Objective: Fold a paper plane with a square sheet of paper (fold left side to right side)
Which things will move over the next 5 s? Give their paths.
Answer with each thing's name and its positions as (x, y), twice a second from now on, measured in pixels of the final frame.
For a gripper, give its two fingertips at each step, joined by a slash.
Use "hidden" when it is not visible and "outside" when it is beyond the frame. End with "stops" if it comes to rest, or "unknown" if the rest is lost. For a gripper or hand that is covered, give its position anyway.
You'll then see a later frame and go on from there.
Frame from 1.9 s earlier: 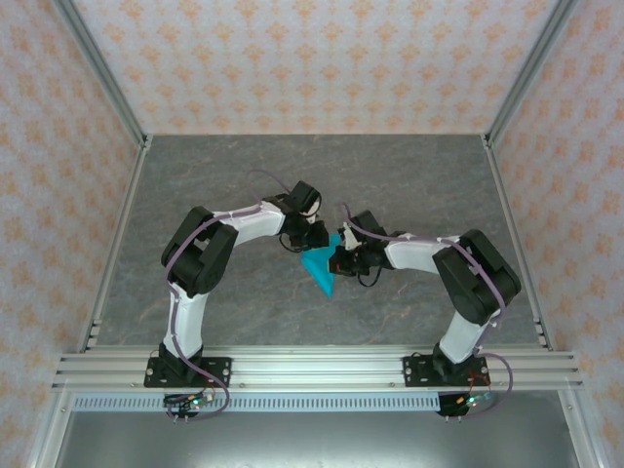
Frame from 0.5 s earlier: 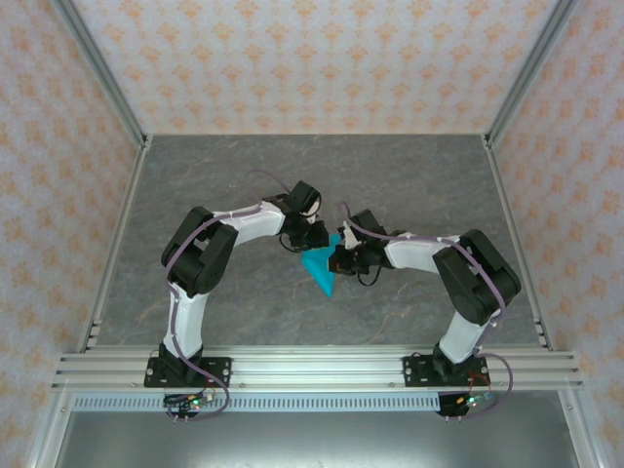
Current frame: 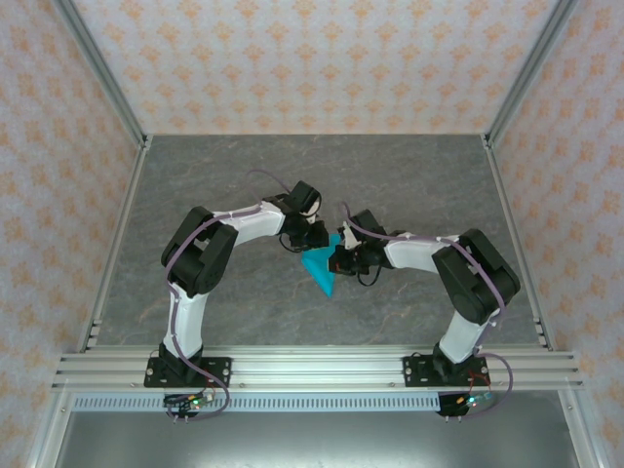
robot's left gripper: (322, 247)/(326, 246) (322, 247)/(326, 246) (322, 247)/(326, 246) (322, 246)/(327, 245) (313, 220)/(317, 219) (312, 256)/(313, 256) (322, 267)/(323, 266) (317, 268)/(319, 268) stops
robot's right gripper: (330, 269)/(330, 269) (330, 269)/(330, 269) (329, 268)/(329, 268) (329, 269)/(329, 269) (329, 269)/(330, 269) (329, 269)/(329, 269) (329, 269)/(329, 269) (329, 269)/(329, 269) (329, 269)/(329, 269) (333, 259)/(340, 259) (315, 288)/(321, 290)

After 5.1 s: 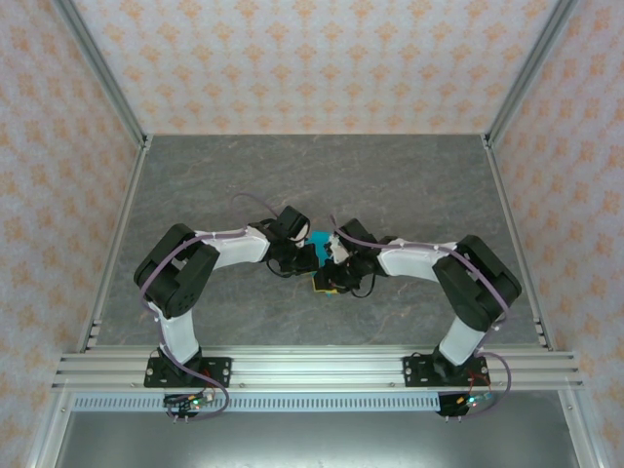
robot's left gripper: (315, 271)/(316, 270) (315, 270)/(316, 270) (315, 271)/(316, 271) (315, 271)/(316, 271) (314, 269)/(316, 269) (319, 276)/(319, 276) (322, 282)/(322, 282) (321, 282)/(321, 282) (311, 272)/(311, 271) (305, 262)/(305, 262) (291, 246)/(291, 246)
robot's right gripper: (315, 289)/(321, 290) (317, 294)/(322, 294) (326, 301)/(329, 302) (328, 290)/(328, 290) stops

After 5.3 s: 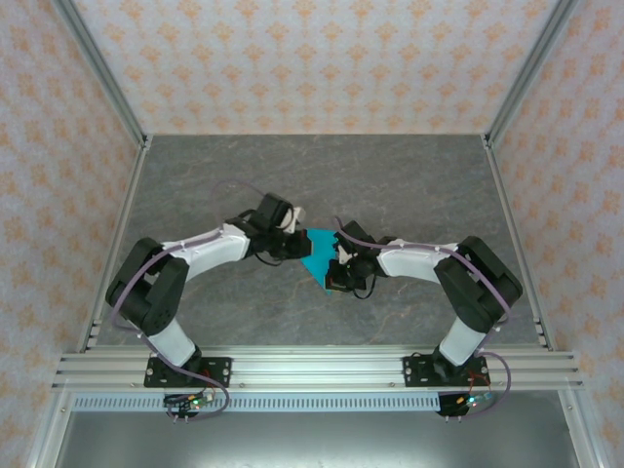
robot's left gripper: (310, 251)/(310, 251) (313, 263)/(313, 263) (314, 264)/(314, 264) (314, 264)/(314, 264) (314, 264)/(314, 264) (315, 264)/(315, 264) (311, 258)/(318, 257) (286, 253)/(301, 246) (287, 253)/(303, 245) (289, 256)/(305, 248) (300, 259)/(315, 252)
robot's right gripper: (330, 288)/(330, 288) (330, 288)/(330, 288) (334, 284)/(334, 284) (321, 280)/(322, 280) (327, 285)/(327, 285) (336, 294)/(336, 294) (354, 292)/(358, 292) (331, 259)/(350, 259) (331, 263)/(340, 262) stops

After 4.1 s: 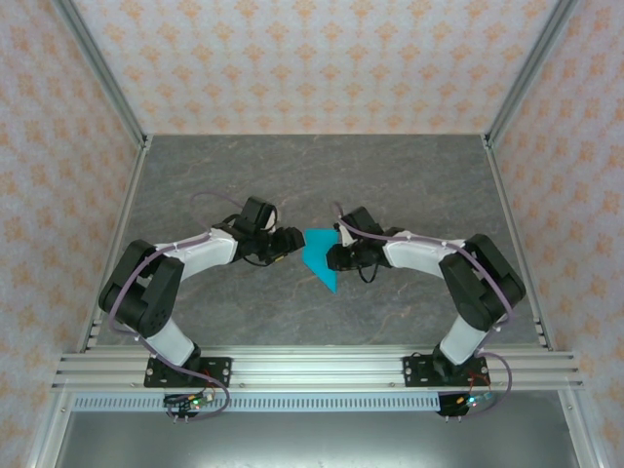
robot's left gripper: (287, 253)/(303, 245) (290, 257)/(306, 250) (301, 259)/(316, 253) (309, 259)/(318, 255) (311, 258)/(319, 254) (315, 251)/(322, 247) (315, 250)/(323, 246) (314, 251)/(322, 247) (303, 245)/(317, 238) (285, 237)/(296, 230) (308, 252)/(317, 248)
robot's right gripper: (330, 262)/(338, 261) (334, 262)/(334, 262) (335, 261)/(336, 261) (336, 260)/(336, 260) (338, 252)/(352, 249) (324, 281)/(336, 275) (322, 275)/(331, 271) (326, 274)/(331, 272) stops

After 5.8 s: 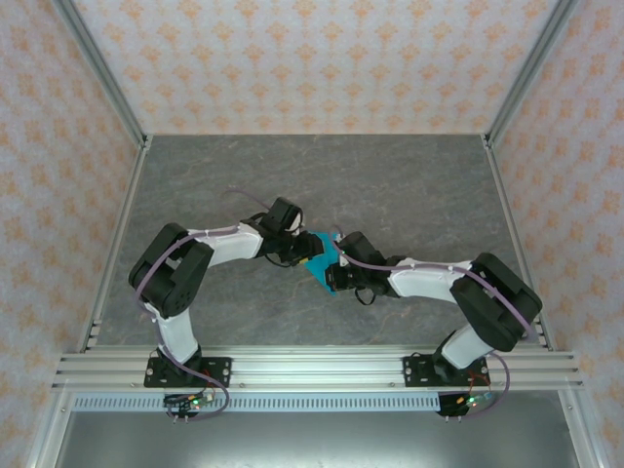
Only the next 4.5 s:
robot's right gripper: (328, 277)/(329, 277) (323, 273)/(328, 272) (323, 271)/(333, 270) (323, 275)/(328, 274) (324, 276)/(325, 276) (325, 256)/(333, 256) (329, 258)/(335, 260) (326, 259)/(331, 261) (327, 249)/(332, 252) (326, 248)/(330, 250)

